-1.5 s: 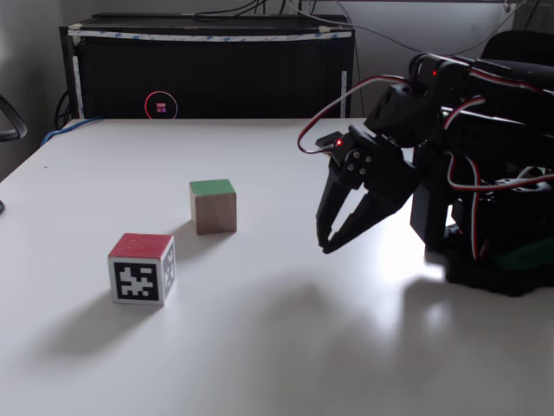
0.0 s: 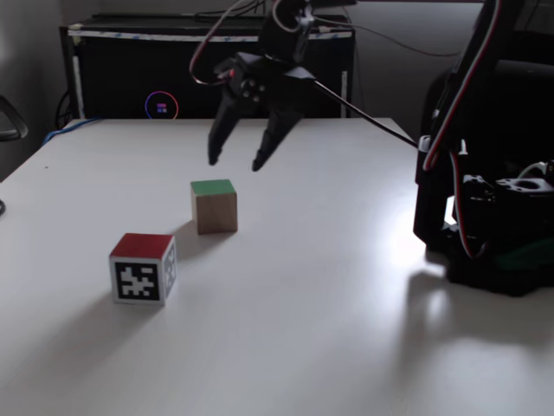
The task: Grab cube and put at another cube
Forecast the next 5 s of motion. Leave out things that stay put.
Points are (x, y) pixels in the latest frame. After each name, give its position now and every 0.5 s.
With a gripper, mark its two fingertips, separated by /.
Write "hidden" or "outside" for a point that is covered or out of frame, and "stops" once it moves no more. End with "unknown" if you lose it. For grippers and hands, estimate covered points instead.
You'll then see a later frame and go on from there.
wooden cube with green top: (214, 206) (214, 206) (214, 206) (213, 206) (211, 206) (196, 172) (175, 177) (157, 206) (153, 214) (152, 213) (149, 219)
gripper: (249, 173)/(214, 168) (244, 168)/(184, 160) (247, 192)/(192, 191) (236, 208)/(187, 209) (226, 210)/(191, 210) (211, 181)/(169, 175) (194, 187)/(149, 179) (175, 218)/(129, 214) (171, 218)/(123, 214) (171, 221)/(124, 216) (173, 220)/(111, 215)

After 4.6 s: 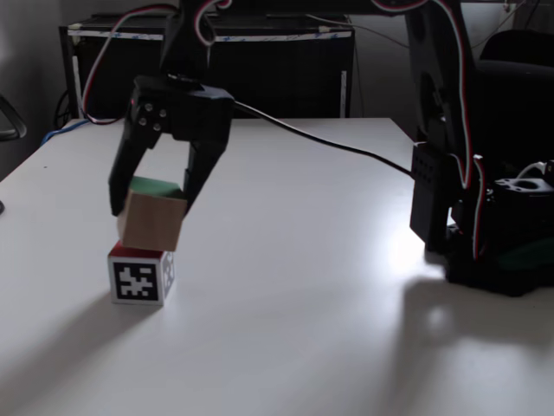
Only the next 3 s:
gripper: (173, 222)/(124, 217) (174, 219)/(108, 213) (227, 143)/(156, 113) (271, 167)/(271, 166) (291, 230)/(290, 229) (325, 249)/(325, 249) (325, 247)/(325, 247)

